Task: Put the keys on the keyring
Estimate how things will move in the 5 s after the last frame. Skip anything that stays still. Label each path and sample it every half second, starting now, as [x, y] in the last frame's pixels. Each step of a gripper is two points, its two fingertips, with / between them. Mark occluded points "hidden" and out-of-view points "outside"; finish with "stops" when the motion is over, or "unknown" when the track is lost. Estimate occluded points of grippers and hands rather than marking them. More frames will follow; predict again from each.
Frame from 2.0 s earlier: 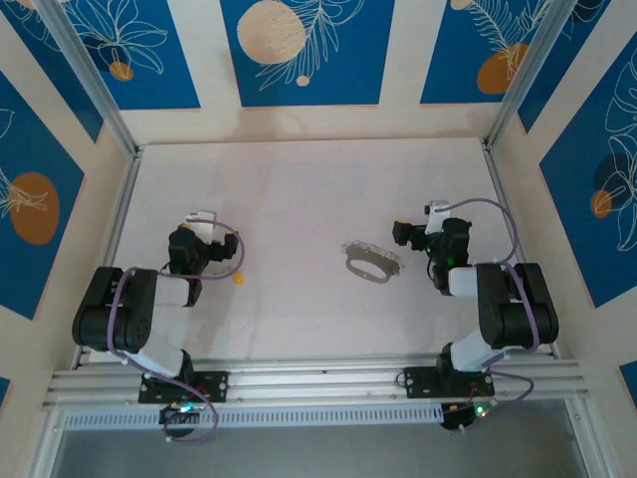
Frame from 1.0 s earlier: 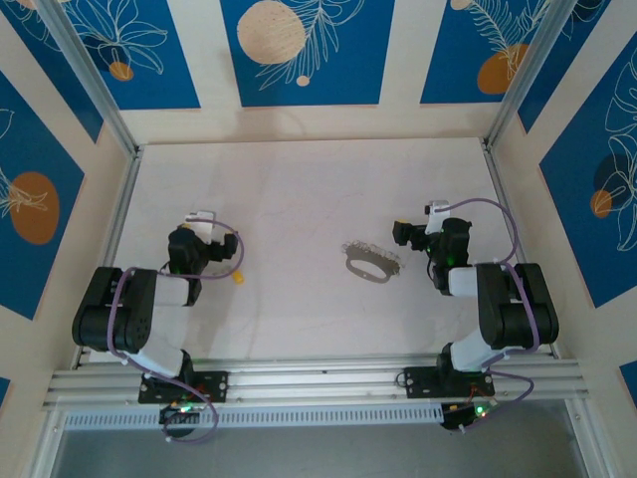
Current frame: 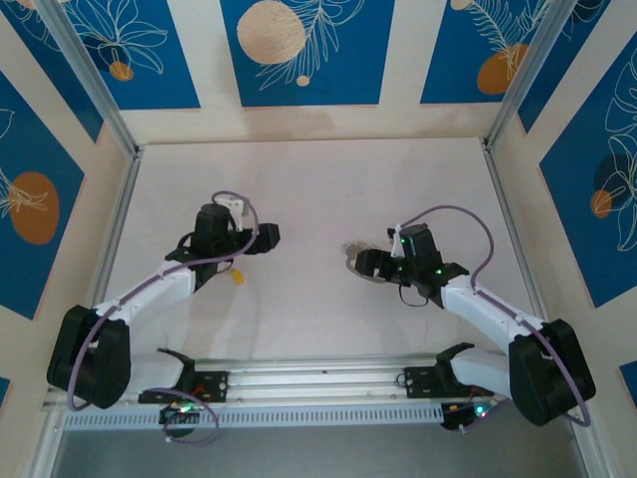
metal keyring holder with rings: [371, 262] [371, 262] [370, 262] [359, 259] [341, 253] [335, 250] stops
robot's left gripper: [247, 231]/[275, 229] [258, 250]/[285, 248] [265, 238]/[290, 234] [266, 236]/[291, 232] [265, 235]/[290, 231] [270, 236]/[293, 230] [278, 238]/[301, 234] [280, 236]/[304, 232] [283, 238]/[308, 234] stops
robot's right gripper: [359, 261]/[382, 265] [351, 266]/[370, 271] [345, 261]/[358, 264] [332, 257]/[341, 259] [307, 241]/[315, 243] [327, 252]/[346, 254] [342, 276]/[364, 279] [340, 267]/[360, 271] [341, 257]/[360, 261] [350, 260]/[368, 263] [346, 277]/[365, 276]

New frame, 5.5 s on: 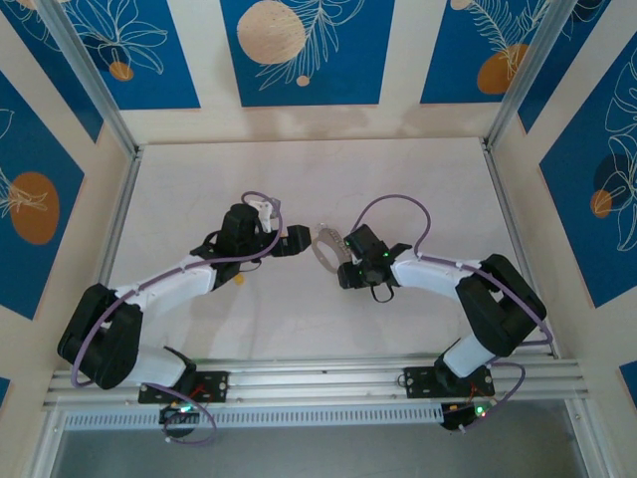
metal keyring holder with rings: [333, 249] [333, 249] [333, 249] [333, 249] [333, 249] [332, 246] [331, 244] [345, 241] [337, 221] [354, 236] [354, 235]
robot's left gripper: [286, 237]/[311, 235] [286, 237]/[311, 234] [286, 236]/[311, 234] [287, 236]/[311, 234] [287, 236]/[311, 233] [287, 236]/[312, 234] [287, 236]/[312, 234] [285, 219]/[311, 219] [299, 205]/[315, 209] [325, 199]/[331, 202] [338, 198]/[342, 201]
robot's right gripper: [345, 277]/[359, 274] [346, 274]/[358, 270] [348, 272]/[359, 268] [350, 270]/[357, 267] [351, 267]/[356, 265] [352, 266]/[354, 265] [354, 263]/[355, 263] [351, 218]/[351, 218] [349, 201]/[349, 201] [346, 202]/[346, 202] [347, 198]/[347, 197]

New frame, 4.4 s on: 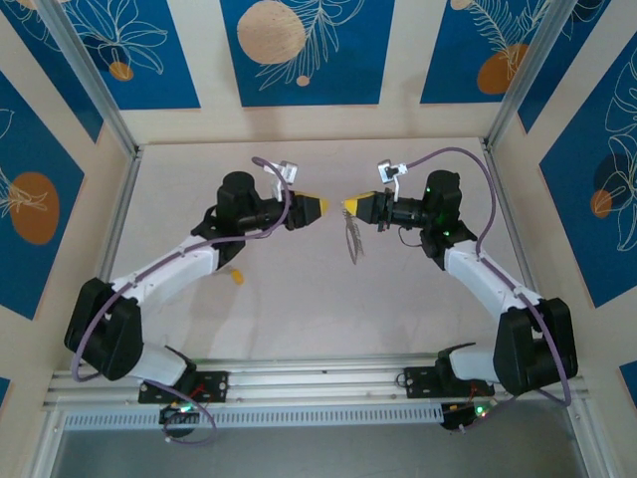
metal keyring holder with rings: [353, 236] [354, 235] [352, 234] [353, 231] [351, 227] [344, 226] [348, 229] stops
robot's left gripper: [321, 201]/[328, 204] [336, 196]/[340, 200] [342, 198]/[345, 201] [347, 200]/[347, 201] [347, 200]/[347, 200] [348, 204]/[348, 204] [347, 209]/[347, 209] [347, 210]/[347, 210] [347, 211]/[347, 211] [344, 206]/[348, 213] [335, 206]/[342, 217]
robot's right gripper: [346, 202]/[346, 202] [347, 199]/[347, 199] [348, 195]/[348, 195] [348, 195]/[348, 195] [349, 194]/[349, 194] [362, 190]/[365, 189] [362, 198]/[365, 195] [355, 206]/[357, 203] [353, 208]/[353, 208] [354, 208]/[354, 207] [358, 204]/[358, 204]

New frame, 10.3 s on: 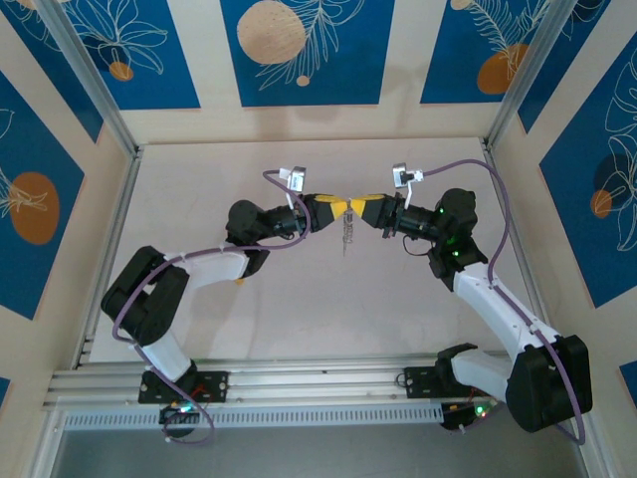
metal keyring holder with rings: [347, 229] [346, 230] [344, 230] [321, 212] [287, 180] [256, 153] [246, 150] [244, 147] [246, 152] [248, 156] [250, 160]
robot's left gripper: [346, 204]/[346, 205] [346, 203]/[346, 203] [346, 203]/[346, 203] [320, 184]/[321, 184] [282, 139]/[282, 139] [243, 120]/[243, 120] [234, 117]/[234, 117] [234, 117]/[234, 117] [234, 117]/[234, 117] [234, 117]/[234, 117] [242, 126]/[242, 126]
robot's right gripper: [352, 202]/[352, 201] [352, 202]/[352, 202] [352, 203]/[355, 199] [365, 234]/[371, 227] [298, 277]/[312, 272] [248, 268]/[259, 261] [234, 267]/[241, 259] [229, 271]/[236, 265] [226, 273]/[230, 269] [240, 275]/[240, 275] [285, 263]/[286, 262]

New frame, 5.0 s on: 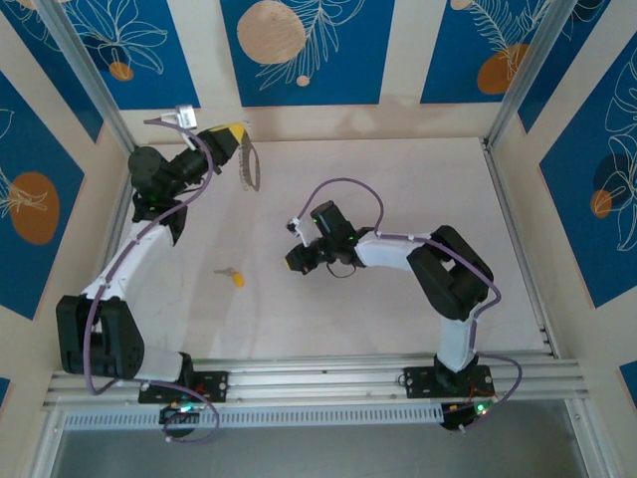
metal keyring holder with rings: [250, 160] [259, 159] [253, 150] [250, 153] [245, 150] [247, 146] [247, 147] [278, 170] [311, 197] [320, 217] [314, 219]
key with yellow tag: [232, 276] [232, 276] [232, 276] [232, 276] [232, 276] [238, 276] [260, 270] [308, 265] [345, 269] [350, 284] [350, 286]
robot's left gripper: [242, 126]/[242, 126] [247, 134]/[247, 134] [236, 121]/[236, 121] [235, 119]/[235, 119] [234, 118]/[234, 118] [234, 118]/[234, 118] [236, 119]/[236, 119] [265, 131]/[265, 131] [303, 167]/[303, 167] [313, 192]/[313, 192] [312, 198]/[312, 198]
robot's right gripper: [285, 262]/[286, 262] [240, 267]/[248, 260] [231, 272]/[238, 264] [230, 272]/[235, 266] [230, 274]/[234, 269] [233, 272]/[233, 272] [259, 262]/[259, 262] [313, 249]/[314, 249] [351, 267]/[351, 267] [355, 280]/[356, 280] [351, 275]/[363, 274]

